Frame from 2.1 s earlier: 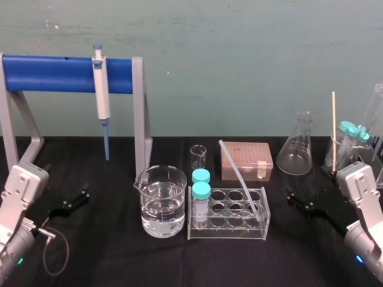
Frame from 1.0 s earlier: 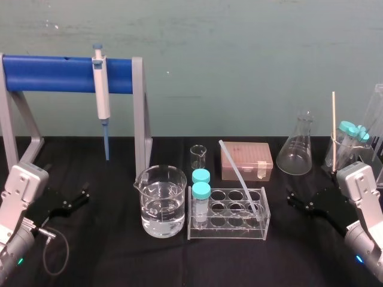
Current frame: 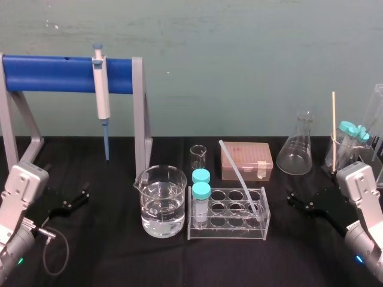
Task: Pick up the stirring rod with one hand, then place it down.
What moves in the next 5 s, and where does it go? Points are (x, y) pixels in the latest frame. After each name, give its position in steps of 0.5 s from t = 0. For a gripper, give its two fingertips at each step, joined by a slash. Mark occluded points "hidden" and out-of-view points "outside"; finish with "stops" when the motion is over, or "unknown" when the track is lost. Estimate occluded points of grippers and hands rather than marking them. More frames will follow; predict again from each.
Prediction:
translucent white stirring rod: (241, 181) (241, 181) (241, 181) (241, 181) (241, 181) (241, 181) (241, 181) (241, 180) (243, 179) (245, 178) (247, 167)
robot's right gripper: (287, 185)/(320, 168) (287, 184)/(320, 167) (263, 167)/(295, 146) (226, 176)/(252, 150) (213, 173)/(238, 148) (216, 165)/(240, 141) (216, 164)/(241, 141) (218, 162)/(238, 143) (224, 157)/(233, 148) (229, 154)/(231, 152) (230, 148)/(233, 146)

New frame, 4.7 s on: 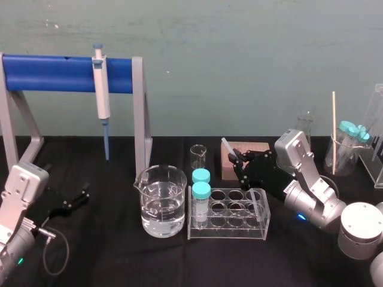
translucent white stirring rod: (246, 178) (248, 161) (260, 142) (273, 122) (278, 128) (283, 134) stops
robot's right gripper: (229, 154)/(231, 152) (233, 139)/(235, 137) (241, 110)/(244, 108) (263, 96)/(266, 94) (277, 100)/(281, 99) (279, 108)/(283, 107) stops

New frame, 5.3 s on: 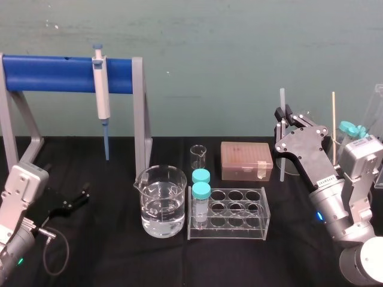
translucent white stirring rod: (283, 135) (283, 135) (283, 135) (281, 136) (271, 140) (257, 145) (251, 152) (249, 161) (248, 166) (248, 167) (245, 172)
robot's right gripper: (279, 108)/(282, 106) (279, 108)/(282, 106) (279, 108)/(282, 106) (277, 108)/(280, 107) (267, 113)/(271, 112) (250, 118)/(253, 117) (245, 125)/(248, 123) (242, 136)/(245, 135) (242, 142)/(245, 141) (243, 142)/(245, 141) (236, 143)/(249, 137)

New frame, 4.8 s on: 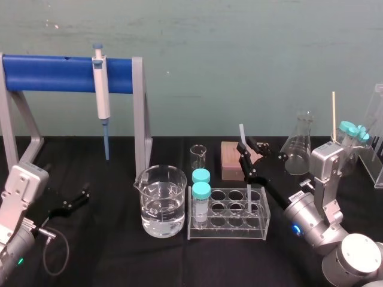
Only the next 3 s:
translucent white stirring rod: (247, 168) (243, 179) stops
robot's right gripper: (240, 142)/(247, 139) (232, 144)/(253, 134) (227, 147)/(258, 133) (253, 130)/(287, 122) (271, 160)/(305, 155) stops

